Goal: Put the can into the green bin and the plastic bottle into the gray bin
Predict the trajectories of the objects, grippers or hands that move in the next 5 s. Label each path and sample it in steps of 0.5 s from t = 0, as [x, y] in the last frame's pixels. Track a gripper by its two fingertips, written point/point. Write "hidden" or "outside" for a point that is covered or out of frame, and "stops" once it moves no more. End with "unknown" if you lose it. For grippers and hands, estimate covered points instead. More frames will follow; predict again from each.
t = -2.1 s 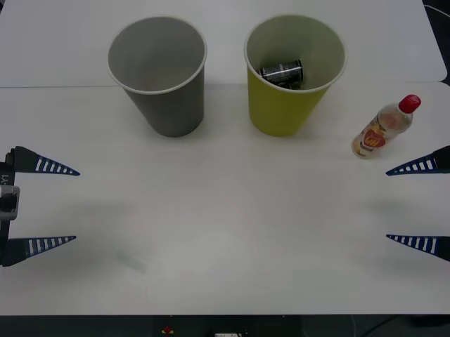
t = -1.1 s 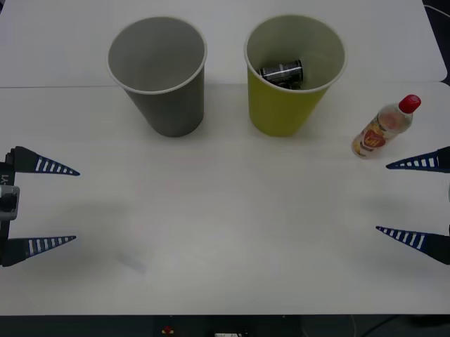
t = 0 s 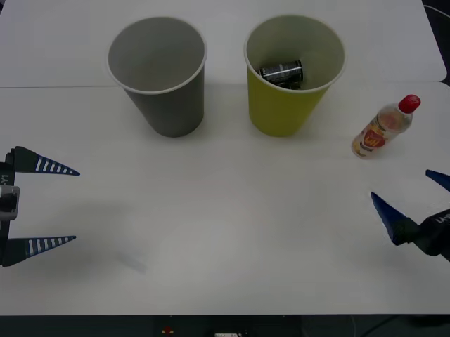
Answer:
plastic bottle with red cap: [384, 128] [384, 128] [384, 128] [384, 128] [384, 128] [384, 128] [384, 128] [384, 126] [385, 121] [386, 117] [390, 112]
robot's right gripper: [376, 195]/[426, 173] [379, 186]/[429, 178] [370, 182]/[416, 178] [365, 170]/[409, 168] [362, 153]/[405, 153] [359, 140]/[402, 141] [357, 128]/[400, 129] [360, 122]/[396, 123] [371, 121]/[381, 121] [370, 118]/[380, 117] [372, 118]/[382, 115]

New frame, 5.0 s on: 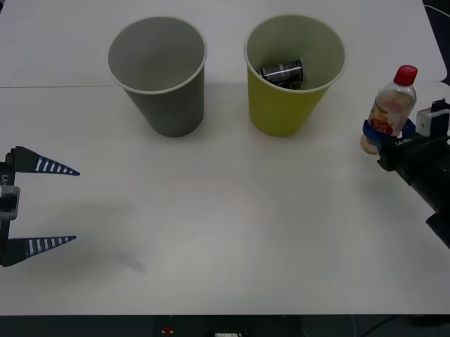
plastic bottle with red cap: [390, 112] [405, 107] [399, 107] [375, 87] [321, 61] [255, 37] [194, 21] [155, 21] [147, 36] [158, 60] [169, 84]
robot's right gripper: [372, 118]/[382, 115] [381, 119]/[389, 116] [371, 122]/[378, 120] [351, 104]/[357, 100] [298, 80]/[305, 73] [239, 55]/[247, 47] [181, 35]/[190, 29] [137, 23]/[147, 17] [130, 31]/[139, 25] [120, 41]/[150, 14] [145, 28]/outside

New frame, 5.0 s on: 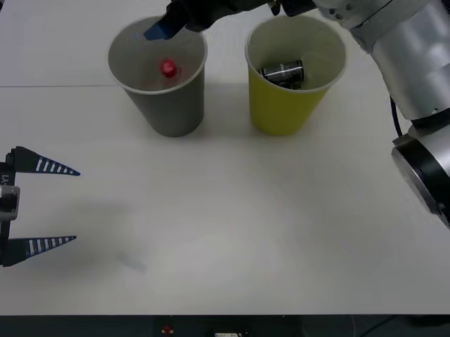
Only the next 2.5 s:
plastic bottle with red cap: [169, 84] [160, 76] [153, 82] [154, 91] stops
robot's right gripper: [145, 28]/outside [205, 34]/outside [284, 65]/[305, 22] [339, 128]/[351, 75] [379, 176]/[382, 117] [392, 203]/[392, 142]

